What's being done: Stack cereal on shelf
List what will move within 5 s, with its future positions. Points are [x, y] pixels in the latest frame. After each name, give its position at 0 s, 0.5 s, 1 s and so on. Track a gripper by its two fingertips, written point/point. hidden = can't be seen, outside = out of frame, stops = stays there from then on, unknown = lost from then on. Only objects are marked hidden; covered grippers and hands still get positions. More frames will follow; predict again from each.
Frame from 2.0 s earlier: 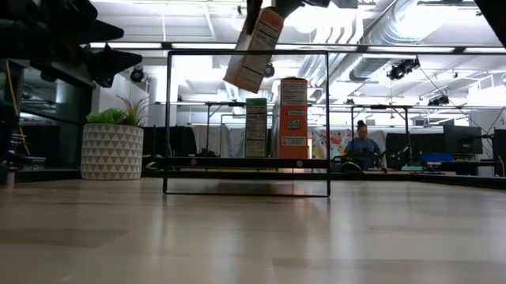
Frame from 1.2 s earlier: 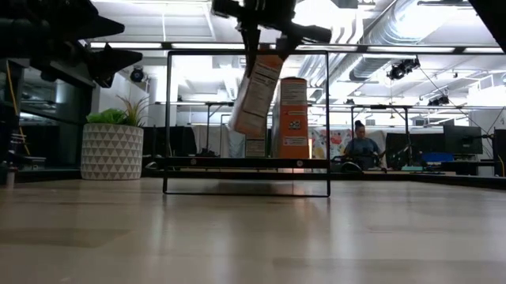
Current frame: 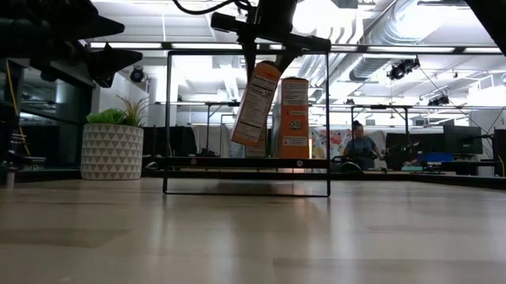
orange cereal box with nutrition label: [255, 104] [257, 104] [258, 105] [260, 114] [260, 120] [260, 120] [260, 120] [260, 120] [259, 119] [255, 119] [253, 119]
robot's right gripper: [252, 88]/[268, 91] [252, 88]/[268, 91] [253, 88]/[269, 91] [247, 87]/[275, 92] [241, 76]/[271, 83] [253, 57]/[267, 60] [271, 73]/[271, 73] [273, 79]/[273, 79] [271, 80]/[271, 80] [263, 81]/[263, 81] [263, 72]/[263, 72]

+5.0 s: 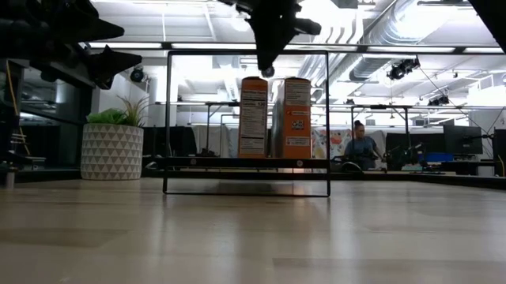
brownish cereal box: hidden hidden hidden hidden hidden hidden hidden hidden hidden [260, 43] [257, 85]
robot's right gripper: [263, 72]/[263, 72] [302, 8]/[302, 8] outside outside outside outside outside outside outside [256, 36]/[265, 42] [252, 80]/[262, 84]

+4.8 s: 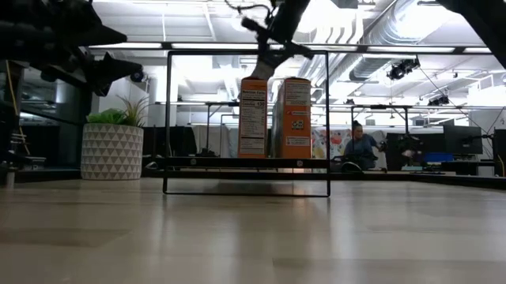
robot's left gripper: [135, 68]/[124, 46] [135, 70]/[125, 47] [135, 70]/[125, 47] [135, 70]/[125, 47] [135, 70]/[125, 47] [135, 70]/[125, 47] [135, 70]/[125, 47] [135, 70]/[125, 47] [135, 71]/[124, 48] [140, 54]/[130, 32] [139, 55]/[131, 42]
robot's right gripper: [256, 68]/[266, 73] [252, 90]/[262, 94] [257, 100]/[267, 102] [252, 108]/[262, 110] [252, 111]/[265, 113] [248, 110]/[268, 114] [244, 110]/[264, 115] [248, 110]/[268, 116] [249, 71]/[267, 80] [328, 74]/[336, 72] [344, 40]/[344, 41]

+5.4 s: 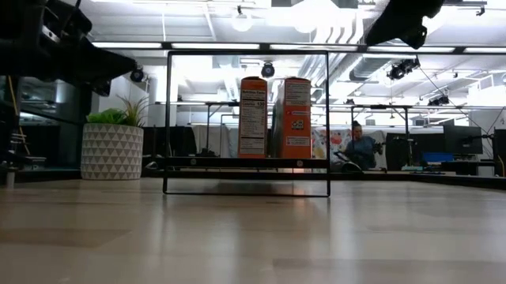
robot's left gripper: [132, 68]/[131, 67] [133, 68]/[133, 67] [133, 68]/[133, 67] [133, 68]/[133, 67] [133, 68]/[133, 67] [133, 68]/[133, 67] [133, 68]/[133, 67] [133, 68]/[133, 67] [133, 68]/[133, 67] [123, 60]/[122, 59] [122, 62]/[121, 62]
robot's right gripper: [364, 44]/[364, 44] [381, 68]/[381, 68] [369, 83]/[369, 83] [391, 78]/[391, 78] [395, 80]/[395, 80] [396, 83]/[396, 83] [396, 89]/[396, 89] stops

